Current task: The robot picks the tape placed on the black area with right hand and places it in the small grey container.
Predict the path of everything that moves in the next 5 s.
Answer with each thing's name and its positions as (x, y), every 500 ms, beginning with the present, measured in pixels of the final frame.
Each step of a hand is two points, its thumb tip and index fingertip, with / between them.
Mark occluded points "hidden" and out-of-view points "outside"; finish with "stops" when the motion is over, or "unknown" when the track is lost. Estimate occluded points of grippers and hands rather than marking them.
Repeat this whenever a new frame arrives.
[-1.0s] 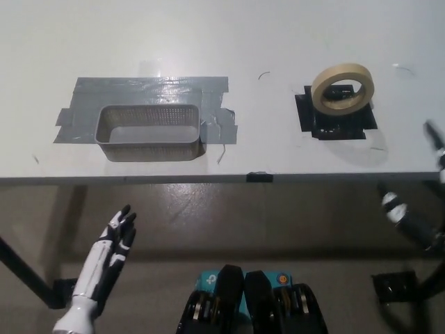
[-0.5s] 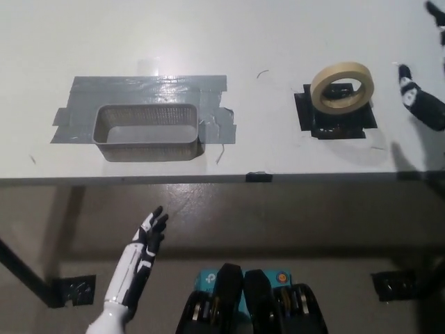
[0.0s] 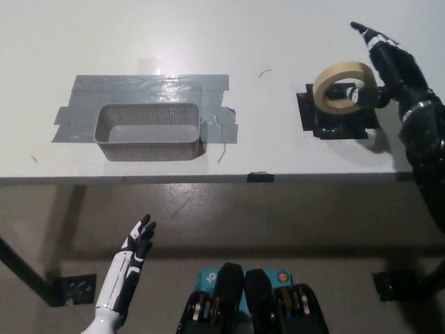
beige masking tape roll: (343, 88) (343, 88) (343, 88) (344, 88) (348, 89) (325, 85) (219, 38) (155, 65) (139, 100) (139, 108) (142, 108)
left white robot hand: (149, 243)/(148, 216) (146, 244)/(144, 217) (145, 244)/(144, 217) (143, 241)/(143, 214) (143, 240)/(143, 214) (144, 239)/(143, 213) (146, 233)/(146, 207) (160, 233)/(157, 204) (172, 236)/(169, 205) (172, 234)/(173, 206) (171, 233)/(174, 206)
right black robot hand: (346, 91)/(353, 24) (335, 89)/(339, 26) (331, 84)/(335, 27) (333, 90)/(335, 45) (347, 87)/(344, 60) (324, 73)/(319, 54) (221, 26)/(214, 13) (151, 52)/(141, 37) (132, 87)/(119, 66) (137, 95)/(119, 48) (143, 94)/(121, 27)

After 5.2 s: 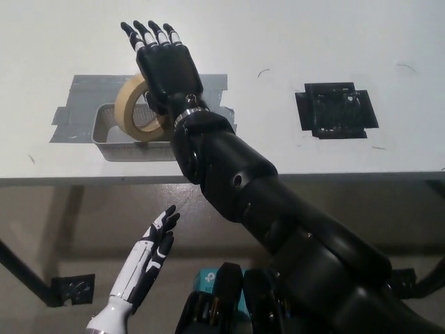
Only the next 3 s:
beige masking tape roll: (145, 107) (164, 116) stops
left white robot hand: (171, 233)/(174, 207) (171, 231)/(175, 204) (172, 234)/(175, 202) (173, 229)/(175, 199) (174, 219)/(176, 190) (168, 215)/(171, 187) (161, 216)/(163, 189)
right black robot hand: (145, 93)/(123, 24) (179, 120)/(170, 72) (177, 125)/(186, 74) (185, 98)/(195, 49) (215, 77)/(224, 19) (265, 155)/(276, 85) (309, 264)/(325, 189)

